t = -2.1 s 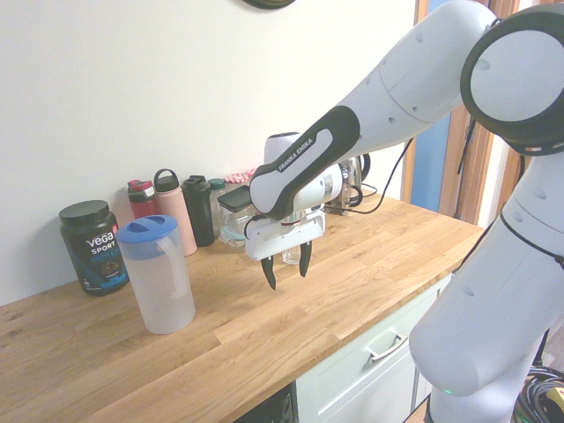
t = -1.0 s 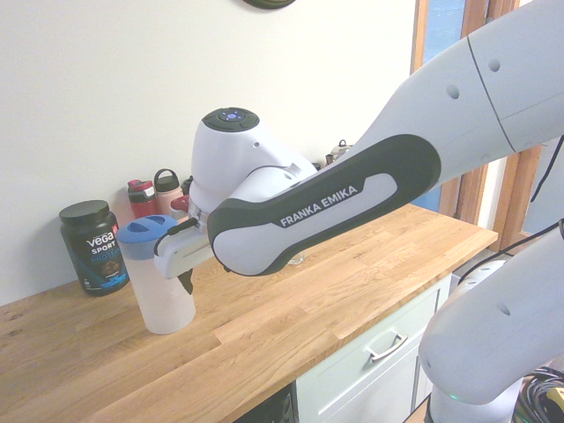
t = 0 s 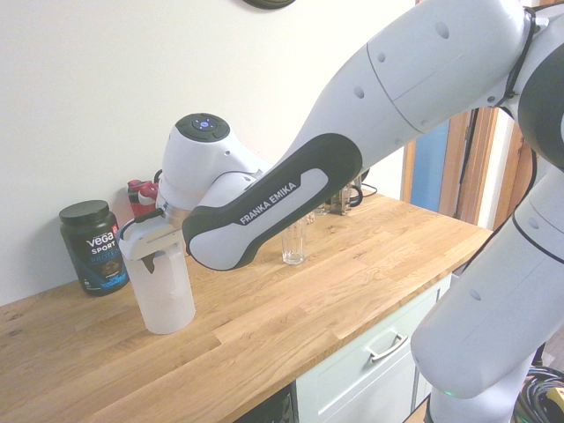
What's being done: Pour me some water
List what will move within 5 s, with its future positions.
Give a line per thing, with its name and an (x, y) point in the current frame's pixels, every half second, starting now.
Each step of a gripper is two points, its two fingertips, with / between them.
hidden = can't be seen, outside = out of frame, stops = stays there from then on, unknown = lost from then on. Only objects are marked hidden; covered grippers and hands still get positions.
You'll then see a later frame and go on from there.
translucent pitcher with blue lid: (157, 274) (157, 274) (156, 274) (156, 274) (185, 274) (235, 256) (293, 238) (352, 219) (353, 211) (339, 205) (344, 204)
robot gripper: (152, 273)/(189, 256) (156, 275)/(185, 260) (164, 271)/(183, 259) (169, 271)/(184, 261) (198, 269)/(213, 258) (251, 252)/(265, 242) (313, 230)/(323, 222) (374, 208)/(382, 202) (374, 198)/(379, 193) (358, 191)/(361, 186) (359, 187)/(360, 182)

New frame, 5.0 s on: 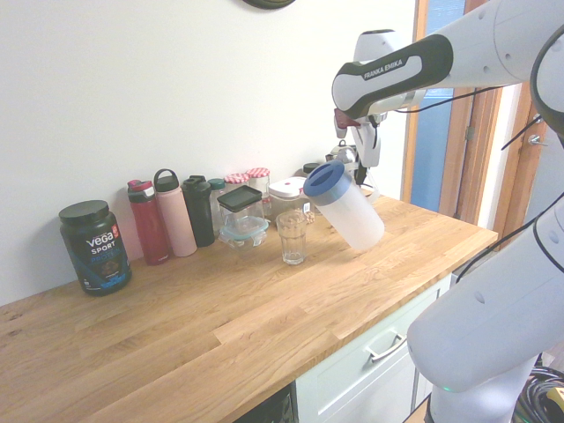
translucent pitcher with blue lid: (344, 204) (344, 199) (352, 196) (348, 197) (340, 201) (335, 199) (323, 194) (344, 192) (359, 231) (319, 229) (270, 236)
robot gripper: (359, 187)/(360, 182) (353, 178)/(355, 173) (355, 174)/(358, 170) (349, 176)/(352, 172) (341, 181)/(344, 178) (336, 180)/(338, 176) (329, 174)/(331, 171) (356, 171)/(359, 167) (373, 212)/(380, 205) (337, 215)/(345, 207) (289, 227)/(299, 218)

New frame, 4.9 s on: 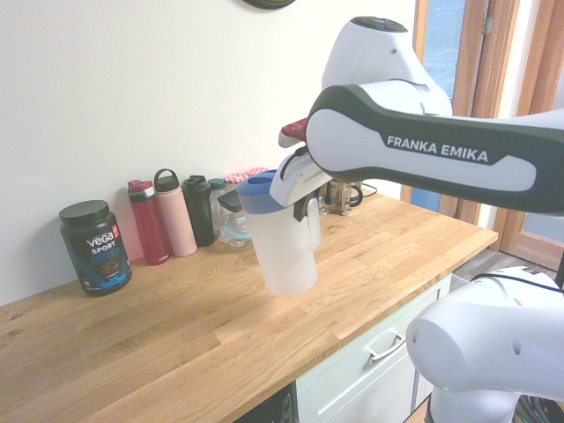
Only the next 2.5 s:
translucent pitcher with blue lid: (279, 232) (211, 259) (160, 268) (170, 271) (182, 270) (189, 270)
robot gripper: (299, 222)/(308, 213) (227, 254)/(241, 245) (172, 263)/(188, 252) (179, 267)/(194, 255) (189, 268)/(206, 256) (196, 269)/(214, 256)

